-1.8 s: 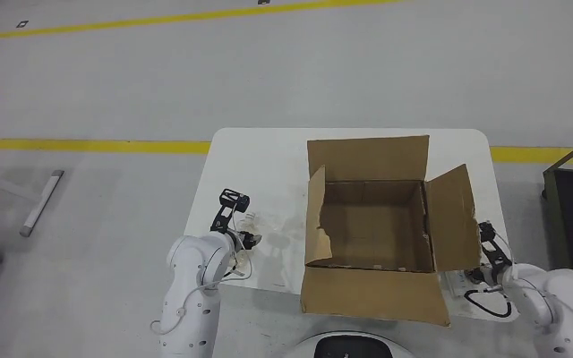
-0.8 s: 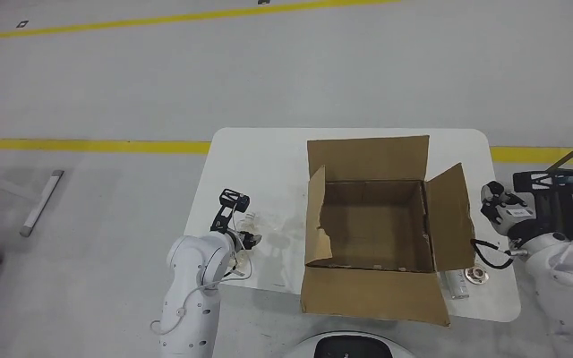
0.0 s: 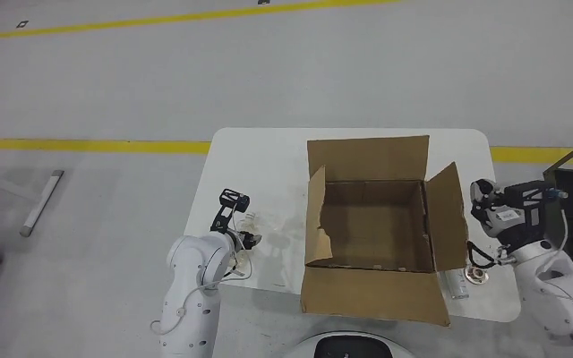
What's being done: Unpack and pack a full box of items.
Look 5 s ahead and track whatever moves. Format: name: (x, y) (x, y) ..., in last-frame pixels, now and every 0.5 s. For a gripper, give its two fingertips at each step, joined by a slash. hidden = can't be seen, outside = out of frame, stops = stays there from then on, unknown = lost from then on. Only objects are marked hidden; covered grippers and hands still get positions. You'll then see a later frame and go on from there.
robot's left gripper: (218, 223)/(262, 240) (218, 223)/(263, 240) (219, 222)/(263, 239) (253, 213)/(275, 227) (282, 214)/(283, 215) (285, 214)/(285, 214) (290, 212)/(290, 213) (225, 215)/(262, 239) (227, 225)/(268, 249) (216, 232)/(256, 248) (217, 240)/(257, 254)
robot's right gripper: (472, 183)/(472, 183) (457, 186)/(458, 186) (454, 186)/(454, 186) (452, 187)/(452, 187) (447, 189)/(447, 189) (442, 189)/(442, 189) (448, 188)/(448, 188) (460, 186)/(461, 186) stops

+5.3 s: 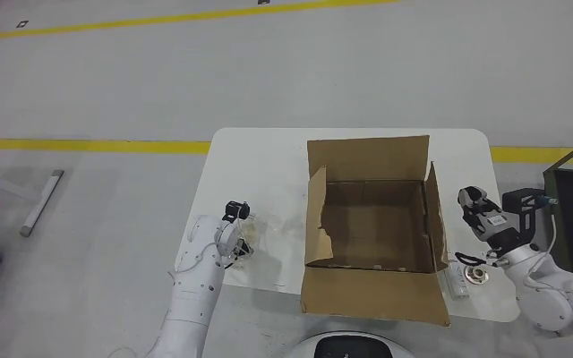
open cardboard box: (376, 228) (376, 228) (376, 228) (376, 228) (368, 227) (355, 226) (346, 225) (346, 225) (343, 224) (344, 222) (344, 220)
clear plastic water bottle: (244, 241) (249, 231) (257, 216) (258, 213) (259, 207) (267, 193) (294, 184) (324, 200) (327, 202) (318, 204) (310, 207)
robot's left gripper: (218, 241)/(255, 254) (233, 237)/(252, 245) (247, 218)/(268, 228) (245, 216)/(267, 226) (247, 211)/(269, 222) (253, 198)/(276, 209) (290, 190)/(312, 203) (319, 205)/(338, 220) (332, 209)/(351, 224) (330, 213)/(352, 218) (299, 215)/(320, 213)
robot's right gripper: (460, 190)/(460, 190) (455, 190)/(473, 187) (451, 189)/(475, 185) (432, 203)/(470, 197) (454, 213)/(489, 216) (442, 210)/(444, 210) (432, 205)/(432, 205) (433, 206)/(433, 206) (430, 204)/(430, 204) (437, 192)/(438, 192) (437, 191)/(438, 191)

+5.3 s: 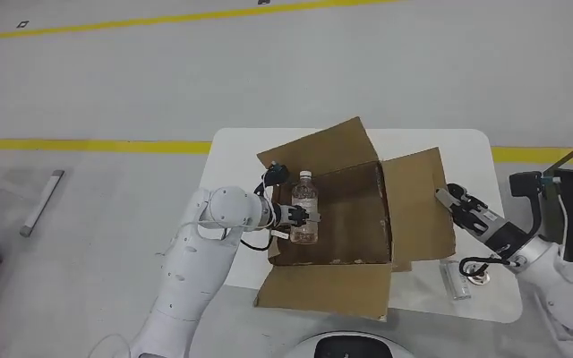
open cardboard box: (345, 218) (350, 216) (352, 217) (354, 220) (355, 219) (355, 219) (357, 217) (358, 217) stops
clear plastic water bottle: (304, 209) (307, 208) (315, 211) (318, 215) (314, 221) (324, 237) stops
robot's left gripper: (299, 221)/(319, 219) (299, 221)/(319, 219) (313, 221)/(335, 221) (303, 228)/(327, 231) (294, 225)/(330, 229) (292, 215)/(340, 223) (265, 177)/(313, 187) (230, 187)/(275, 183) (241, 190)/(287, 190) (277, 195)/(327, 211) (279, 196)/(320, 211)
robot's right gripper: (436, 191)/(436, 190) (442, 191)/(442, 191) (439, 193)/(439, 193) (439, 192)/(439, 192) (436, 192)/(436, 192) (436, 190)/(436, 190) (440, 184)/(461, 181) (468, 190)/(524, 170) (499, 180)/(501, 180) (486, 176)/(487, 176) (483, 176)/(484, 176)

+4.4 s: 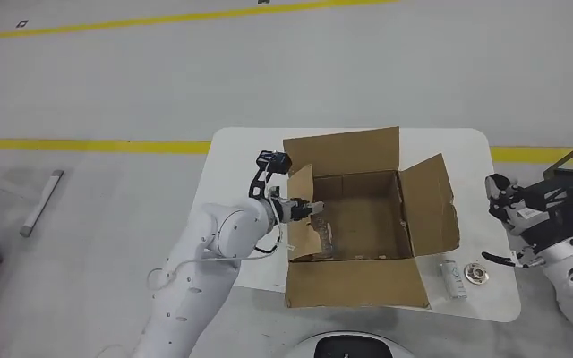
robot's left gripper: (275, 196)/(325, 207) (277, 196)/(324, 214) (298, 200)/(299, 200) (298, 198)/(299, 198) (271, 189)/(296, 193) (233, 195)/(281, 198) (235, 191)/(285, 192) (211, 190)/(260, 183) stops
robot's right gripper: (486, 177)/(486, 177) (485, 176)/(486, 176) (465, 181)/(476, 177) (441, 195)/(458, 191) (444, 193)/(445, 193) (445, 192)/(446, 191) (448, 184)/(455, 182) (480, 198)/(540, 184) (492, 241)/(523, 232) (499, 244)/(499, 244) (497, 268)/(498, 267)

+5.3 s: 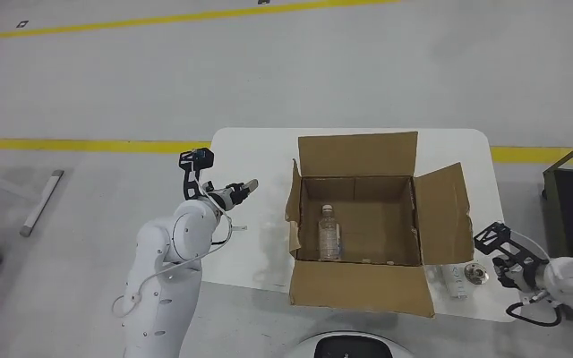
small white spray bottle: (451, 275) (451, 275) (451, 275) (450, 275) (449, 275) (451, 271) (468, 257) (526, 218) (529, 214) (464, 198) (428, 202)
robot's right gripper: (498, 270)/(498, 270) (463, 282)/(464, 282) (445, 292)/(485, 271) (438, 290)/(474, 272) (433, 290)/(467, 273) (438, 285)/(458, 274) (452, 264)/(463, 260) (515, 224)/(524, 219) (517, 220)/(526, 213) (453, 206)/(463, 197) (394, 213)/(404, 205)

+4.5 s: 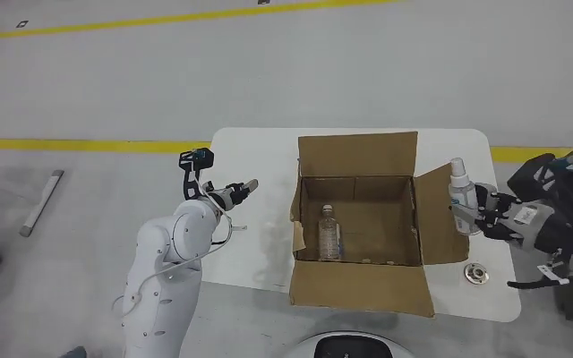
clear plastic water bottle: (329, 234) (329, 234) (329, 234) (329, 234) (329, 234) (327, 234) (321, 234) stops
small white spray bottle: (464, 198) (428, 202) (391, 207) (351, 213) (347, 217) (348, 225) (350, 227) stops
robot's right gripper: (453, 206)/(463, 197) (394, 213)/(404, 205) (385, 213)/(395, 206) (345, 212)/(356, 208) (341, 219)/(352, 215) (342, 230)/(353, 227) (338, 231)/(350, 228) (322, 230)/(360, 219) (385, 190)/(386, 190) (390, 192)/(390, 192) (492, 168)/(493, 168)

